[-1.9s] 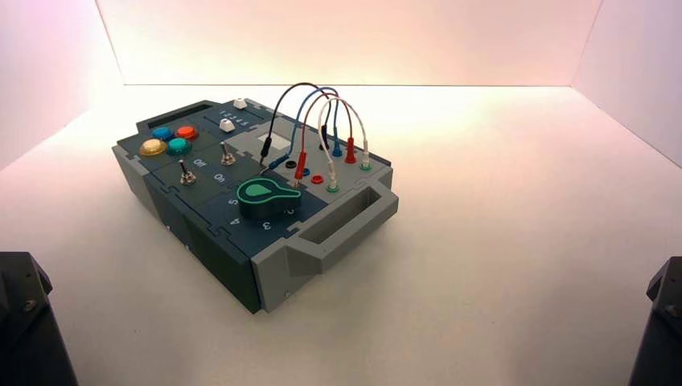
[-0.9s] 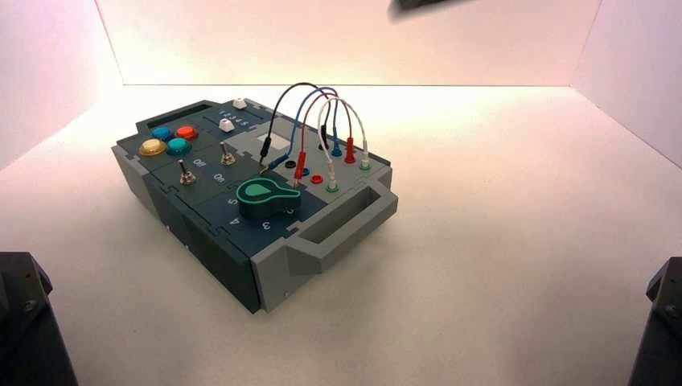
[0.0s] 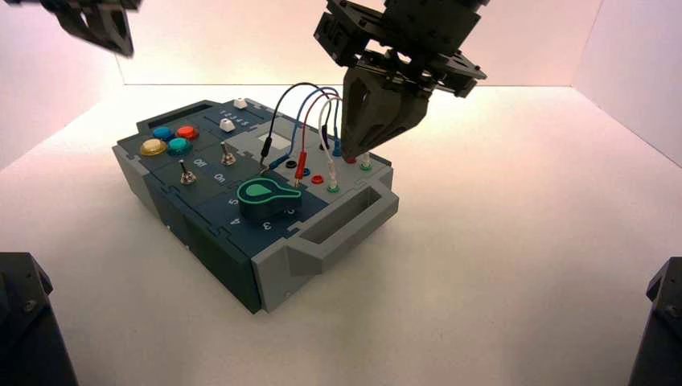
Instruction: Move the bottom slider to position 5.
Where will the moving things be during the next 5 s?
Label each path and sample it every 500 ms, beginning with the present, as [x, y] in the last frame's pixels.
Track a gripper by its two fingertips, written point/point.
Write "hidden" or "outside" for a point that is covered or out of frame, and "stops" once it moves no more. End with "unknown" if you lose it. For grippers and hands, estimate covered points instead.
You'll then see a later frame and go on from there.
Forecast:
control box with buttons, sliders and wires: [255, 195] [255, 195] [255, 195] [258, 195] [264, 193] [266, 193] [277, 191] [316, 182] [342, 174] [346, 172] [349, 171]
left gripper: [128, 57]/[132, 54] [139, 72]/[143, 70] [143, 76]/[148, 74] [150, 80]/[154, 78] [171, 104]/[176, 102] [188, 113]/[194, 112] [194, 120]/[199, 119] [217, 125]/[222, 124] [228, 127]/[234, 126] [232, 82]/[237, 81] [235, 37]/[240, 35]
right gripper: [343, 159]/[348, 160] [361, 194]/[366, 195] [356, 210]/[361, 210] [364, 207]/[369, 207] [374, 204]/[379, 204] [377, 203]/[383, 203] [387, 198]/[392, 198] [438, 178]/[443, 178] [463, 154]/[469, 154] [456, 105]/[461, 106] [450, 57]/[454, 58]

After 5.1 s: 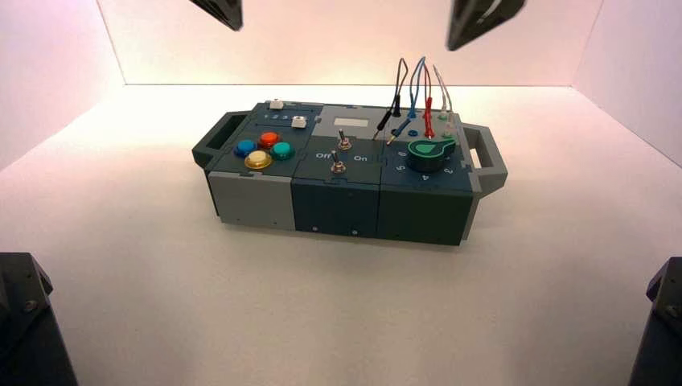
left gripper: [235, 30]/[241, 28] [176, 12]/[181, 10] outside outside outside outside [160, 9]/[164, 7] stops
right gripper: [449, 49]/[453, 50] [422, 57]/[426, 58] [432, 36]/[436, 38] [387, 39]/[391, 40] [344, 49]/[348, 49] [308, 83]/[312, 83] [272, 107]/[276, 107] [277, 114]/[281, 114] [282, 121]/[287, 121] [289, 128]/[293, 128] [290, 130]/[294, 130]

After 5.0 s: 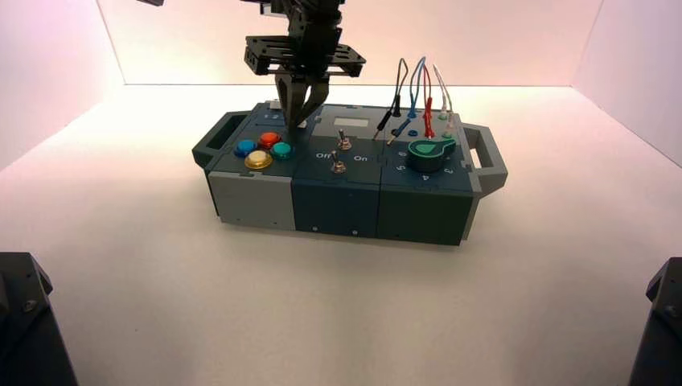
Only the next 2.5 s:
right gripper: [290, 130]/[294, 130] [292, 116]/[296, 116] [292, 118]/[296, 118] [291, 121]/[295, 121] [286, 115]/[290, 115] [289, 99]/[293, 99]

